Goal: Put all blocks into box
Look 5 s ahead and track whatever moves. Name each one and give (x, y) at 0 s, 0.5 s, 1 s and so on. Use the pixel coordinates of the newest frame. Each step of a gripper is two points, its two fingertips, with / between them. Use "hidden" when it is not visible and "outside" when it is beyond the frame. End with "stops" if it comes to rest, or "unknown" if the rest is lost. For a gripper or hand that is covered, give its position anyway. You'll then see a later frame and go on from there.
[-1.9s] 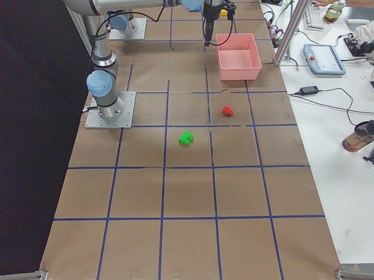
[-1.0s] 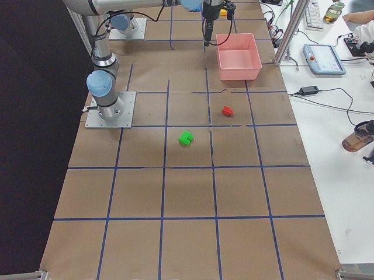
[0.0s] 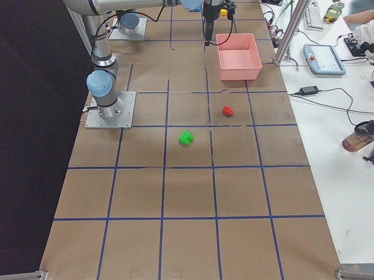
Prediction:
green block: (186, 138) (186, 138) (186, 138) (186, 138) (186, 138) (186, 138) (186, 138) (186, 137) (202, 121) (218, 105) (234, 89)
blue block: (195, 8) (195, 8) (195, 8) (195, 8) (199, 5) (203, 3) (209, 1) (226, 11) (229, 24) (232, 37) (236, 50)
robot's left gripper: outside outside outside/(200, 3) (198, 6)/(196, 11) (197, 9)/(195, 13) (198, 7)/(197, 11) (210, 1)/(210, 5) (229, 11)/(230, 16) (239, 28)/(241, 33) (239, 30)/(242, 38) (236, 15)/(239, 23)
robot's right gripper: (207, 35)/(207, 46) (210, 40)/(211, 52) (216, 69)/(214, 83) (214, 100)/(207, 114) (204, 121)/(196, 134) (194, 128)/(186, 140) (191, 131)/(183, 143) (189, 134)/(182, 144) (195, 134)/(189, 142) (218, 117)/(213, 127) (237, 85)/(235, 94)

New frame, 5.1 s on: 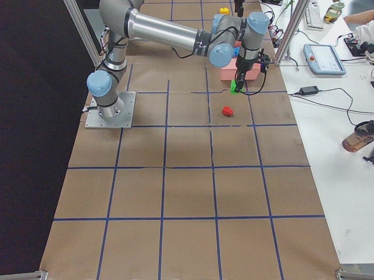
green block: (236, 87) (238, 66) (239, 54) (237, 67) (237, 69) (237, 69) hidden hidden hidden hidden hidden
red block: (227, 111) (227, 111) (227, 111) (227, 111) (227, 111) (227, 111) (227, 111) (227, 111) (231, 107) (235, 103) (239, 100)
yellow block: (224, 12) hidden hidden hidden hidden (228, 10) (233, 16) (238, 25) (234, 36) (229, 47) (225, 59)
robot's left gripper: (236, 13)/(238, 21) (229, 1)/(231, 8) (226, 1)/(227, 8) (222, 7)/(223, 14) (222, 10)/(223, 16) (224, 11)/(225, 15) (230, 12)/(232, 16) (235, 26)/(236, 30) (232, 34)/(235, 41) (223, 18)/(225, 25) outside/(209, 2)
robot's right gripper: (238, 82)/(237, 91) (243, 53)/(243, 61) (240, 48)/(240, 55) (239, 47)/(238, 57) (240, 43)/(239, 53) (247, 61)/(244, 73) (248, 86)/(244, 97) (237, 102)/(232, 111) (228, 111)/(222, 119) (229, 109)/(226, 113) (238, 100)/(234, 104)

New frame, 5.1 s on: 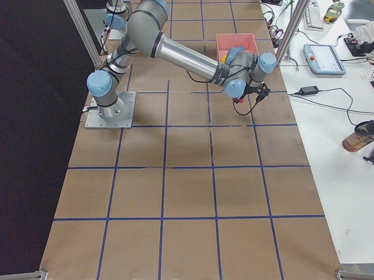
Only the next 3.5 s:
red block: (240, 99) (246, 67) (247, 49) (245, 47) (246, 54) (248, 62) (248, 68) (248, 68)
robot's right gripper: (240, 98)/(236, 102) (249, 65)/(246, 70) (247, 45)/(244, 49) (244, 43)/(241, 49) (248, 47)/(244, 59) (244, 49)/(240, 61) (236, 49)/(234, 59) (216, 45)/(215, 56)

